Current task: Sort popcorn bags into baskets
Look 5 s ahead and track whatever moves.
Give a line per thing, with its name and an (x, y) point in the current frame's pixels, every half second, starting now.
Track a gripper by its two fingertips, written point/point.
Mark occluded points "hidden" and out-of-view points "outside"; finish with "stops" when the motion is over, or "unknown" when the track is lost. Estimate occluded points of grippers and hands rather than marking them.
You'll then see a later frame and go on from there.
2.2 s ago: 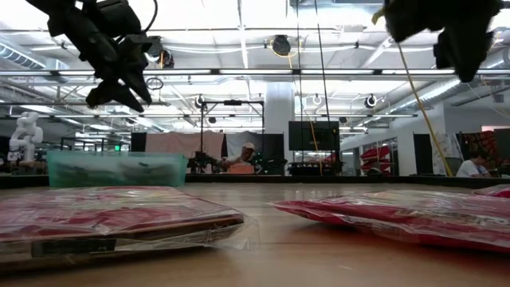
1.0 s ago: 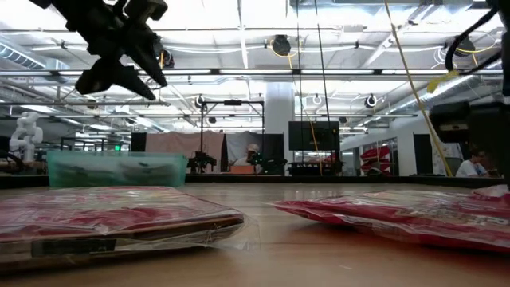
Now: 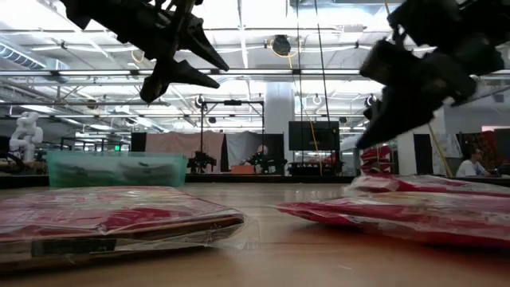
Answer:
red wrapped popcorn bag: (432, 189) (432, 189) (437, 191) (424, 189) (424, 189) (424, 189) (422, 189) (410, 189) (368, 181) (348, 166) (340, 160)
robot's left gripper: (220, 86)/(228, 70) (218, 91)/(230, 69) (235, 104)/(249, 78) (244, 92)/(253, 71) (248, 109)/(263, 76) (281, 95)/(296, 61) (275, 107)/(289, 78) (275, 105)/(286, 85) (276, 104)/(287, 83) (269, 126)/(293, 88) (293, 101)/(304, 71)
robot's right gripper: (360, 147)/(360, 147) (370, 138)/(365, 142) (371, 200)/(355, 204) (345, 172)/(345, 172) (377, 153)/(377, 153) (485, 158)/(480, 166) (500, 182)/outside (488, 185)/(508, 198) (418, 160)/(418, 160) (393, 124)/(393, 124) (383, 120)/(383, 120)

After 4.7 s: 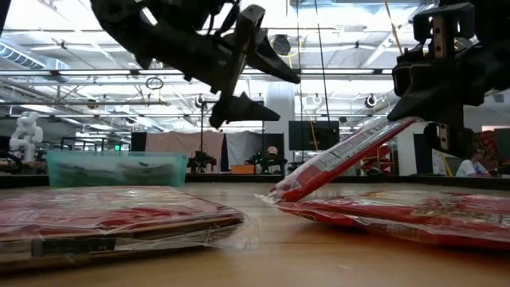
red wrapped popcorn bag: (343, 160) (339, 159) (334, 159) (314, 139) (286, 62) (283, 26) (281, 19) (279, 27) (277, 41) (292, 51) (287, 33)
robot's left gripper: (279, 118)/(297, 82) (313, 114)/(322, 83) (338, 146)/(338, 119) (335, 112)/(334, 109) (291, 23)/(290, 21) outside outside outside outside (248, 15)/outside (237, 12)/(242, 2)
robot's right gripper: (390, 121)/(390, 121) (382, 120)/(382, 120) (378, 122)/(378, 122) (356, 111)/(356, 111) (337, 47)/(338, 58) (331, 34)/(331, 48) (321, 27)/(320, 37) (292, 8)/(292, 20) (286, 38)/(286, 39) (294, 50)/(294, 51) (292, 24)/(291, 25)

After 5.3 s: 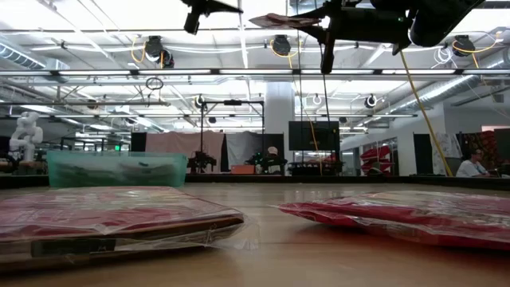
red wrapped popcorn bag: (284, 22) (286, 22) (287, 23) (285, 33) (237, 48) (171, 66) (137, 96) (117, 124) (111, 141) (97, 151) (91, 157)
robot's left gripper: (244, 10)/outside (252, 33)/(262, 5) (267, 26)/(270, 16) (264, 31)/(264, 28) (227, 41)/(227, 41) (164, 54)/(164, 53) (124, 65)/(124, 65) (109, 108)/(110, 107) (100, 129)/(101, 128) (78, 134)/(80, 134) (66, 134)/(82, 134)
robot's right gripper: (287, 21)/(287, 22) (288, 19)/(288, 20) (288, 24)/(288, 26) (288, 33)/(288, 37) (288, 34)/(290, 54) (291, 42)/(293, 61) (297, 53)/(299, 71) (298, 56)/(300, 75) stops

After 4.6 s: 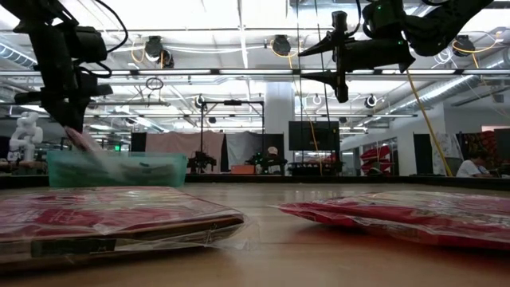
red wrapped popcorn bag: (93, 153) (90, 158) (89, 161) (89, 162) (87, 165) stops
robot's left gripper: (75, 134)/(80, 134) (70, 135)/(85, 134) (80, 153)/(82, 153) (85, 159)/(87, 159) (92, 155)/(93, 155) (84, 159)/(86, 159) (135, 131)/(137, 130) (151, 109)/(152, 107) (142, 96)/(140, 89) (117, 128)/(100, 101) (21, 169)/outside
robot's right gripper: (298, 56)/(300, 75) (298, 56)/(300, 75) (298, 57)/(300, 75) (298, 57)/(300, 76) (298, 60)/(301, 79) (298, 62)/(301, 81) (291, 55)/(295, 75) (300, 55)/(310, 79) (357, 52)/(381, 81) (375, 41)/(398, 75) (372, 48)/(383, 85)

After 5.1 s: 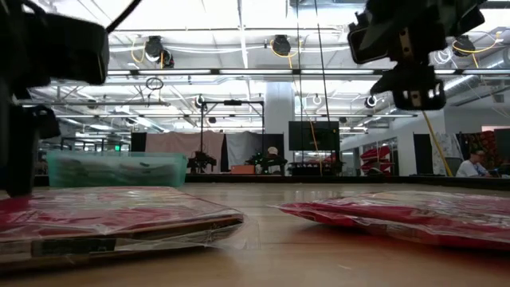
red wrapped popcorn bag: (104, 220) (113, 219) (133, 215) (152, 210) (184, 180) (212, 120) (225, 88) (228, 72) (231, 56) (233, 57) (235, 59)
robot's left gripper: (20, 190)/outside (127, 208)/(143, 192) (117, 203)/(159, 173) (189, 229)/(192, 226) (202, 155)/(203, 154) (218, 94)/(218, 94) (226, 54)/(226, 54) (230, 42)/(230, 42) (228, 54)/(232, 38) (218, 66)/(223, 41) (236, 64)/(238, 51)
robot's right gripper: (363, 53)/(374, 90) (299, 117)/(315, 151) (283, 132)/(302, 168) (284, 132)/(302, 168) (288, 79)/(299, 110) (280, 62)/(288, 89) (269, 70)/(274, 99) (257, 52)/(257, 61) (257, 54)/(257, 55) (258, 57)/(258, 59) (258, 61)/(258, 63)

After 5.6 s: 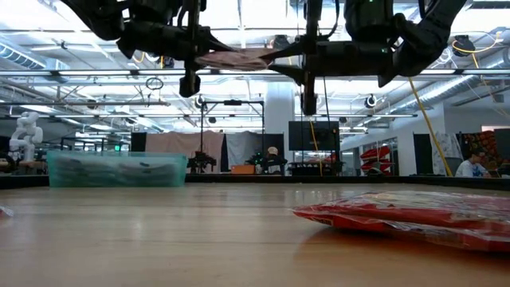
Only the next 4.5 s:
red wrapped popcorn bag: (237, 60) (210, 86) (182, 112) (154, 138) (160, 143) (159, 149) (156, 155) (153, 160) (151, 164) (150, 166)
robot's left gripper: (237, 57)/(237, 54) (222, 64)/(222, 63) (182, 109)/(183, 108) (151, 130)/(152, 129) (157, 134)/(158, 133) (156, 140)/(162, 137) (132, 152)/(148, 146) (145, 131)/(155, 127) (148, 158)/(151, 157) (152, 153)/(156, 152)
robot's right gripper: (258, 61)/(258, 65) (266, 78)/(267, 95) (281, 75)/(281, 91) (289, 76)/(288, 92) (290, 76)/(288, 92) (290, 76)/(288, 92) (290, 76)/(289, 92) (285, 67)/(285, 84) (292, 43)/(294, 61) (302, 28)/(306, 49)

